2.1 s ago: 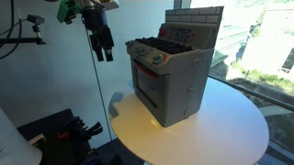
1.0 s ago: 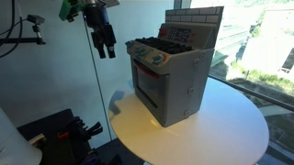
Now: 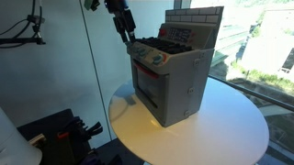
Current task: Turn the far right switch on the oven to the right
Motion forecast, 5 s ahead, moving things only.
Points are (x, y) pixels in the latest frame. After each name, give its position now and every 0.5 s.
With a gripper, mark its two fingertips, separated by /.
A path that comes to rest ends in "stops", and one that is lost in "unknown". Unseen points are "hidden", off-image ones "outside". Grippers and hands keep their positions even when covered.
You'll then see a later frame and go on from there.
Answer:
gripper: (133, 43)/(126, 43) (139, 41)/(134, 39) (140, 45)/(136, 42) (140, 45)/(137, 42) (148, 48)/(146, 43) (155, 53)/(153, 46) (156, 59)/(155, 50) (156, 59)/(155, 50) (157, 60)/(156, 49) (157, 63)/(157, 51) (157, 64)/(157, 52)

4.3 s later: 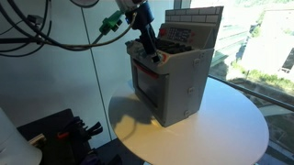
gripper: (157, 62)/(157, 51) (157, 64)/(157, 51) (157, 64)/(157, 51) (156, 63)/(156, 50) (157, 61)/(157, 53) (158, 58)/(158, 56) stops

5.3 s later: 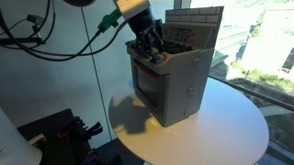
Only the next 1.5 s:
gripper: (154, 62)/(161, 53) (148, 63)/(157, 47) (143, 59)/(147, 46) (134, 51)/(131, 43)

